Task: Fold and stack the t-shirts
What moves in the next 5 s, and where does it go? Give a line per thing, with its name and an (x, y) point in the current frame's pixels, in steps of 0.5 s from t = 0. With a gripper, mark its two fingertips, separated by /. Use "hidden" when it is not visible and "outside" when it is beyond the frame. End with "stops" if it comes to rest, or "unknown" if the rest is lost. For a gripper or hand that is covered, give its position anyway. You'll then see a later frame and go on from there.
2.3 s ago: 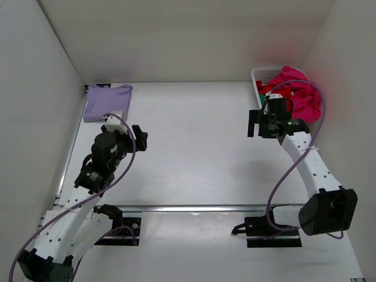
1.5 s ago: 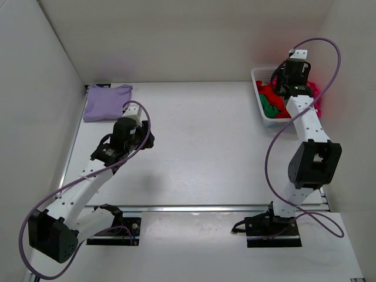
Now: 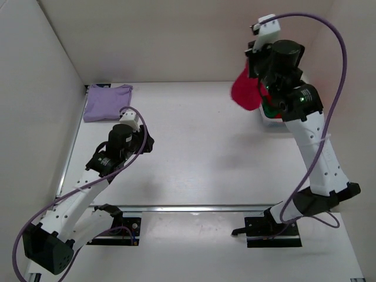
magenta t-shirt: (258, 86) (232, 110) (222, 136) (224, 144) (227, 148) (230, 152) (228, 148) (212, 121) (200, 111) (182, 125) (175, 126)
robot's left gripper: (142, 139)/(154, 138) (119, 132)/(132, 128) (110, 126)/(129, 122) (161, 165)/(177, 170) (190, 179)/(205, 181) (206, 182)/(221, 186) (210, 184)/(210, 184) (174, 95)/(174, 95) (88, 67)/(88, 67) (83, 50)/(83, 50) (117, 47)/(117, 47)
robot's right gripper: (251, 56)/(251, 56) (241, 46)/(241, 46) (243, 36)/(243, 36) (236, 88)/(236, 88) (241, 89)/(241, 89) (244, 92)/(244, 92) (247, 94)/(247, 94) (272, 77)/(272, 77) (300, 89)/(300, 89) (271, 98)/(271, 98) (259, 82)/(259, 82)

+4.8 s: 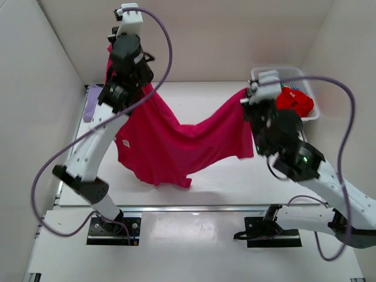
magenta t-shirt: (169, 134) (184, 114) (189, 104) (164, 125) (166, 131) (182, 119) (199, 108) (195, 109) (194, 83) (182, 90) (181, 119)
robot's left gripper: (118, 37)/(118, 37) (115, 48)/(115, 48) (123, 44)/(123, 44) (68, 48)/(68, 48) (64, 62)/(64, 62) (71, 62)/(71, 62) (86, 63)/(86, 63) (118, 38)/(118, 38) (124, 39)/(124, 39) (99, 25)/(99, 25) (133, 54)/(147, 53)
robot's right gripper: (250, 89)/(250, 89) (279, 77)/(279, 77) (259, 84)/(259, 84) (277, 76)/(277, 76) (273, 64)/(273, 64) (276, 45)/(276, 45) (337, 54)/(337, 54) (282, 27)/(282, 27) (275, 38)/(275, 38) (276, 35)/(276, 35) (244, 67)/(244, 67)

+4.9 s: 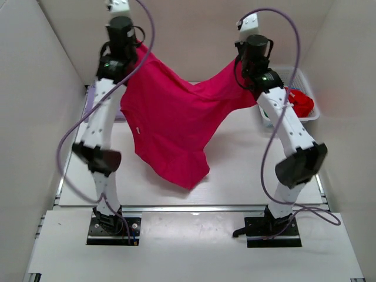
magenta t-shirt: (179, 115) (191, 132) (192, 133) (192, 133) (192, 133) (190, 132) (178, 123) (177, 123) (175, 123) (173, 122) (170, 121)
robot's left gripper: (128, 33)/(128, 33) (138, 79)/(155, 78) (181, 142)/(193, 143) (204, 179)/(216, 176) (206, 187)/(219, 184) (206, 181)/(206, 181) (137, 132)/(137, 132) (132, 141)/(132, 141) (133, 145)/(133, 145) (132, 145)/(132, 145) (129, 144)/(129, 144)
robot's right gripper: (252, 49)/(252, 49) (234, 85)/(254, 80) (255, 78)/(276, 76) (252, 88)/(272, 85) (252, 93)/(272, 90) (250, 94)/(270, 92) (240, 100)/(255, 98) (229, 132)/(235, 131) (201, 143)/(212, 134) (198, 142)/(205, 136) (209, 121)/(209, 121)

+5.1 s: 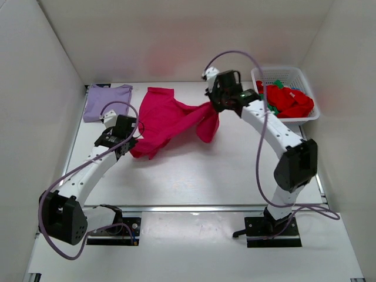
magenta t-shirt: (170, 121) (175, 123) (174, 128) (172, 132) (171, 133) (173, 135) (177, 138) (176, 139) (178, 136) stops
robot's left gripper: (128, 143)/(128, 143) (109, 128)/(109, 128) (109, 130)/(109, 130) (113, 132)/(113, 132) (113, 133)/(113, 133) (112, 133)/(112, 133) (114, 133)/(114, 133) (111, 130)/(111, 130) (113, 128)/(113, 128) (114, 128)/(114, 128) (115, 130)/(115, 130)
robot's right gripper: (214, 106)/(214, 106) (227, 95)/(227, 95) (235, 114)/(240, 113) (212, 156)/(221, 152) (207, 158)/(212, 156) (212, 149)/(212, 149) (219, 146)/(219, 146) (217, 149)/(217, 149) (227, 140)/(227, 140) (228, 124)/(235, 123) (216, 139)/(221, 138)

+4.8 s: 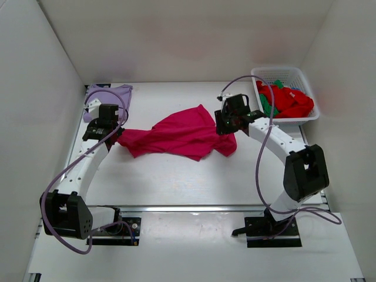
magenta t-shirt: (179, 135) (179, 135) (179, 135) (182, 118) (170, 88) (173, 99) (180, 105) (175, 101) (178, 99) (186, 102) (188, 111)
robot's left gripper: (115, 131)/(115, 131) (115, 130)/(115, 130) (114, 130)/(114, 130) (103, 77)/(103, 77) (78, 36)/(78, 36) (94, 44)/(94, 44) (99, 47)/(99, 47) (94, 45)/(94, 45) (100, 34)/(100, 34) (98, 16)/(98, 16) (143, 57)/(143, 57)
robot's right gripper: (218, 132)/(223, 131) (215, 142)/(220, 140) (218, 143)/(218, 143) (242, 87)/(242, 87) (263, 58)/(263, 58) (250, 74)/(250, 74) (249, 81)/(249, 81) (250, 75)/(250, 75) (248, 51)/(248, 51) (270, 34)/(270, 34) (251, 104)/(251, 104)

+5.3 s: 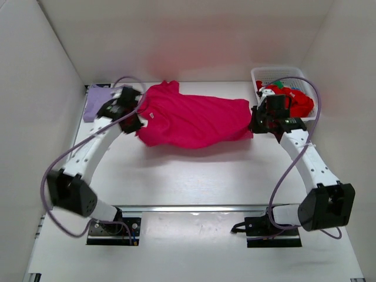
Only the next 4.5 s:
magenta t-shirt: (190, 118) (189, 133) (186, 138) (189, 140) (192, 141) stops
robot's left gripper: (136, 128)/(137, 128) (136, 160)/(137, 159) (131, 174)/(133, 174) (126, 179)/(136, 176) (134, 185)/(145, 183) (133, 194)/(143, 191) (132, 189)/(141, 185) (137, 186)/(137, 186) (134, 172)/(135, 172) (131, 172)/(131, 172)
robot's right gripper: (250, 128)/(250, 128) (250, 170)/(250, 170) (248, 178)/(248, 178) (257, 179)/(258, 179) (253, 172)/(260, 174) (249, 174)/(259, 178) (250, 173)/(260, 178) (251, 177)/(259, 181) (250, 175)/(256, 178) (247, 182)/(253, 185)

